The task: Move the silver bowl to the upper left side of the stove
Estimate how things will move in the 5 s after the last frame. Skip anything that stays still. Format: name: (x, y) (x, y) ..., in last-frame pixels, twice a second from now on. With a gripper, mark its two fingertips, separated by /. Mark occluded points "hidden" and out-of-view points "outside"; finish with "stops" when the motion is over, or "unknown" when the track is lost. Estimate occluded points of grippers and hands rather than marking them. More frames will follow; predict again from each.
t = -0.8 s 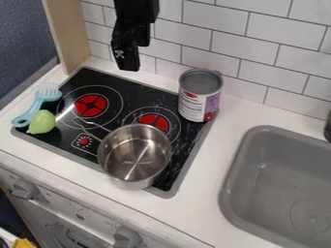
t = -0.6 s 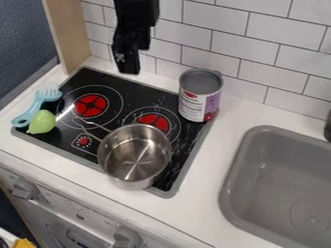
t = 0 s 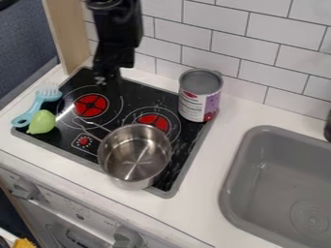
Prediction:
silver pot with handle: (133, 155) (133, 155) (133, 155) (133, 155) (133, 155) (134, 154) (137, 150) (130, 122) (117, 77) (114, 64) (116, 71)
black robot gripper: (116, 95)/(129, 68) (84, 140)/(104, 110) (90, 168)/(111, 136) (96, 191)/(119, 157) (107, 193)/(128, 161) (111, 191)/(130, 164) (118, 182)/(126, 170) (114, 151)/(117, 145) (103, 104)/(106, 99) (101, 89)/(104, 84) (105, 94)/(108, 89)

